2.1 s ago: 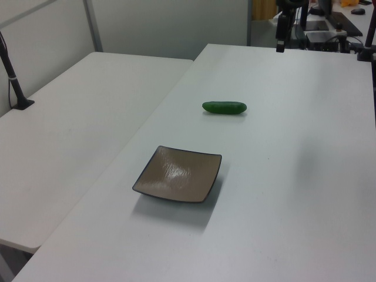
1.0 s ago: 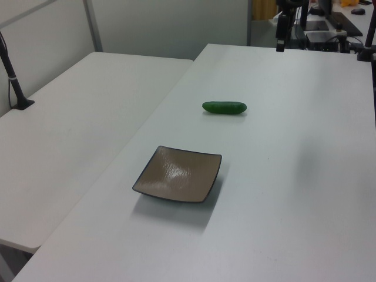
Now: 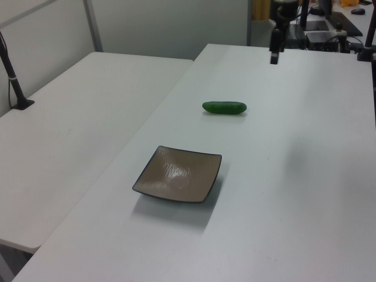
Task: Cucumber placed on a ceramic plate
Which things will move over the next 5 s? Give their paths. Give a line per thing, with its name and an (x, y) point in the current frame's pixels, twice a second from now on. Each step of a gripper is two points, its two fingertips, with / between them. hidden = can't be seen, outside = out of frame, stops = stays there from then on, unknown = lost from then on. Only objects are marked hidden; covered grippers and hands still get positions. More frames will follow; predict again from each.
green cucumber: (224, 107) (224, 107) (224, 107) (224, 107) (224, 107) (224, 107) (224, 107) (224, 107) (224, 100) (233, 84) (253, 69)
gripper: (282, 52)/(276, 64) (262, 45)/(255, 56) (246, 48)/(238, 58) (238, 63)/(230, 74) (233, 82)/(226, 94) (232, 94)/(225, 106) (231, 99)/(225, 112) (230, 105)/(226, 114) (227, 103)/(224, 109) (237, 79)/(234, 85) (259, 66)/(257, 71)

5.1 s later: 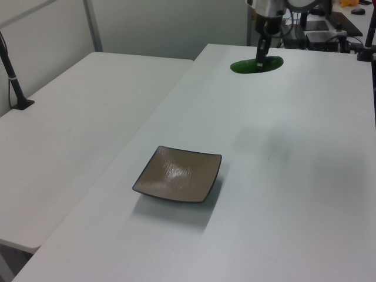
green cucumber: (257, 65) (252, 78) (218, 104) (187, 141) (177, 165) (177, 177) stops
gripper: (261, 66)/(259, 72) (257, 79)/(255, 84) (224, 105)/(221, 110) (190, 143)/(186, 149) (182, 169)/(178, 175) (182, 175)/(177, 182) (180, 157)/(171, 169) (200, 102)/(188, 112) (260, 51)/(248, 63) (286, 56)/(276, 69) (281, 56)/(277, 68)

